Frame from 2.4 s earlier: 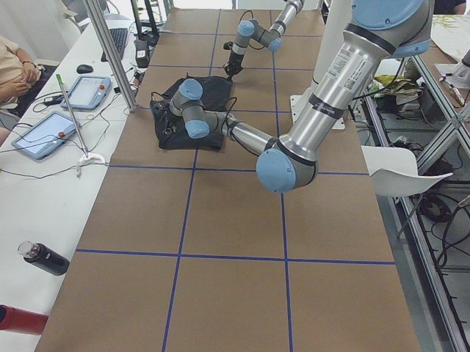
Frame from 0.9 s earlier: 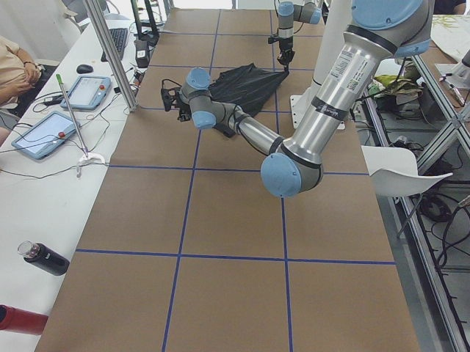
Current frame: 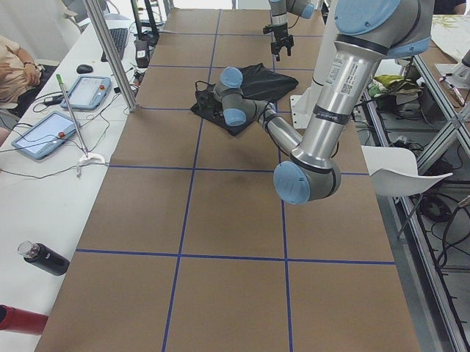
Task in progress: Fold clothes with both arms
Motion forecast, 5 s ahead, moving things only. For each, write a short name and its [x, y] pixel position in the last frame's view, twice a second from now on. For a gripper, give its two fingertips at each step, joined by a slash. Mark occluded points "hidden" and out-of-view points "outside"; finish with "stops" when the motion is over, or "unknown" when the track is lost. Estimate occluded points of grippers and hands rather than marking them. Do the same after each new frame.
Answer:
black garment: [241, 96] [241, 96] [241, 96] [241, 96] [241, 96] [241, 96] [231, 98] [219, 100] [212, 103] stops
robot's left gripper: [213, 117]/[209, 106] [231, 127]/[226, 117] [236, 133]/[231, 123] [237, 134]/[232, 126] [236, 134]/[232, 128] [233, 129]/[232, 129] [205, 120]/[205, 119] [172, 114]/[172, 113] [160, 107]/[160, 107] [154, 109]/[153, 102] [168, 118]/[168, 101]
robot's right gripper: [278, 61]/[288, 56] [256, 56]/[268, 53] [253, 56]/[265, 54] [253, 56]/[265, 54] [253, 57]/[265, 55] [253, 57]/[265, 55] [252, 57]/[264, 55] [251, 57]/[263, 55] [250, 58]/[262, 56] [244, 59]/[256, 57] [235, 68]/[246, 67]

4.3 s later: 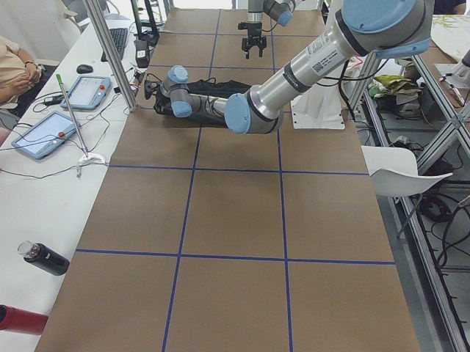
black garment: [210, 104] [210, 104] [210, 104] [210, 104] [210, 104] [210, 104] [210, 104] [210, 104] [213, 104] [217, 103] [220, 102]
robot's left gripper: [156, 107]/[156, 107] [159, 114]/[159, 101] [178, 118]/[178, 100] [186, 119]/[185, 101] [188, 125]/[186, 106] stops
robot's right gripper: [248, 59]/[260, 57] [237, 63]/[249, 62] [238, 75]/[246, 70] [253, 85]/[252, 77] [256, 91]/[253, 86] [255, 91]/[252, 87] [256, 93]/[254, 89] [256, 92]/[255, 90] [255, 89]/[255, 89] [267, 85]/[267, 85] [268, 85]/[267, 82]

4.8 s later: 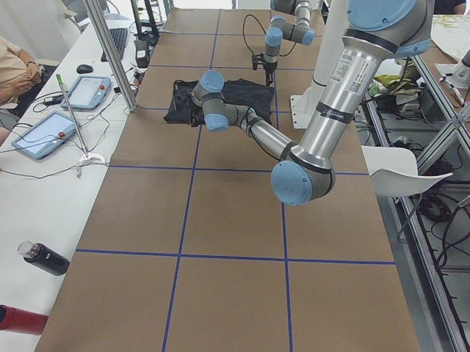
robot's right gripper: [268, 85]/[268, 82] [267, 86]/[268, 80] [262, 86]/[268, 80] [255, 85]/[264, 84] [255, 85]/[265, 84] [257, 87]/[267, 84] [259, 88]/[268, 86] [259, 88]/[268, 86] [263, 88]/[264, 87] [263, 86]/[263, 86] [264, 83]/[264, 83]

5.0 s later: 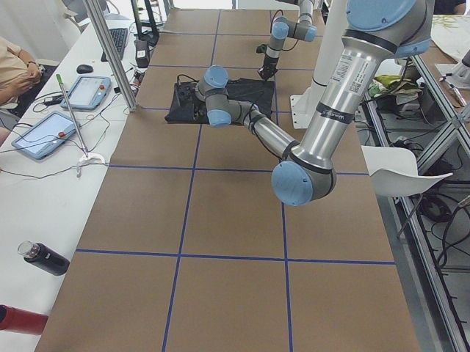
robot's left gripper: [193, 117]/[189, 98] [215, 111]/[210, 93] [244, 110]/[236, 94] [266, 122]/[257, 108] [275, 124]/[267, 112] [275, 123]/[268, 113] [273, 121]/[269, 116] [271, 117]/[271, 116] [274, 104]/[274, 104] [269, 89]/[269, 89] [243, 86]/[243, 86]
robot's right gripper: [264, 83]/[264, 83] [264, 81]/[265, 81] [265, 80]/[265, 80] [265, 80]/[265, 80] [265, 80]/[265, 80] [265, 79]/[265, 79] [265, 79]/[265, 79] [265, 79]/[265, 79] [267, 73]/[268, 73] [264, 63]/[264, 63] [242, 58]/[242, 58]

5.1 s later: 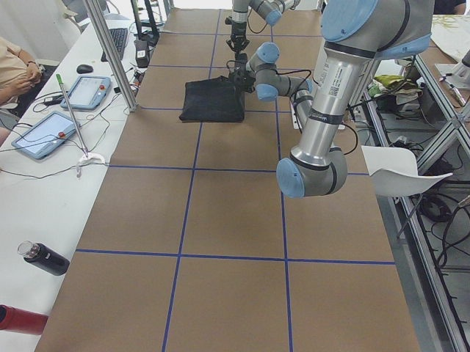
robot's left gripper: [239, 87]/[238, 87] [227, 92]/[226, 92] [214, 92]/[213, 91] [199, 96]/[199, 96] [179, 110]/[175, 102] [172, 113]/[164, 98] [171, 112]/[164, 95] [170, 119]/[164, 101] [172, 122]/[166, 104] stops
robot's right gripper: [238, 58]/[238, 58] [224, 59]/[224, 59] [216, 60]/[216, 60] [207, 63]/[207, 63] [185, 69]/[191, 68] [176, 64]/[190, 61] [196, 79]/[206, 76] [215, 97]/[215, 97] [201, 101]/[201, 101] [173, 92]/[173, 92] [175, 86]/[175, 86]

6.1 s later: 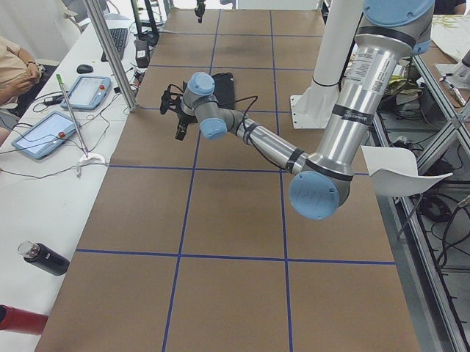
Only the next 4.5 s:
robot's left gripper: [177, 138]/[182, 120] [172, 175]/[185, 158] [179, 209]/[192, 189] [190, 222]/[202, 200] [192, 220]/[204, 199] [192, 216]/[204, 195] [191, 212]/[204, 191] [190, 210]/[203, 189] [189, 208]/[202, 187] [191, 206]/[204, 186]
robot's right gripper: [201, 21]/[201, 21] [216, 6]/[216, 3] [224, 4]/outside [226, 5]/outside [227, 4]/outside [228, 3]/outside [234, 8]/[232, 2] stops

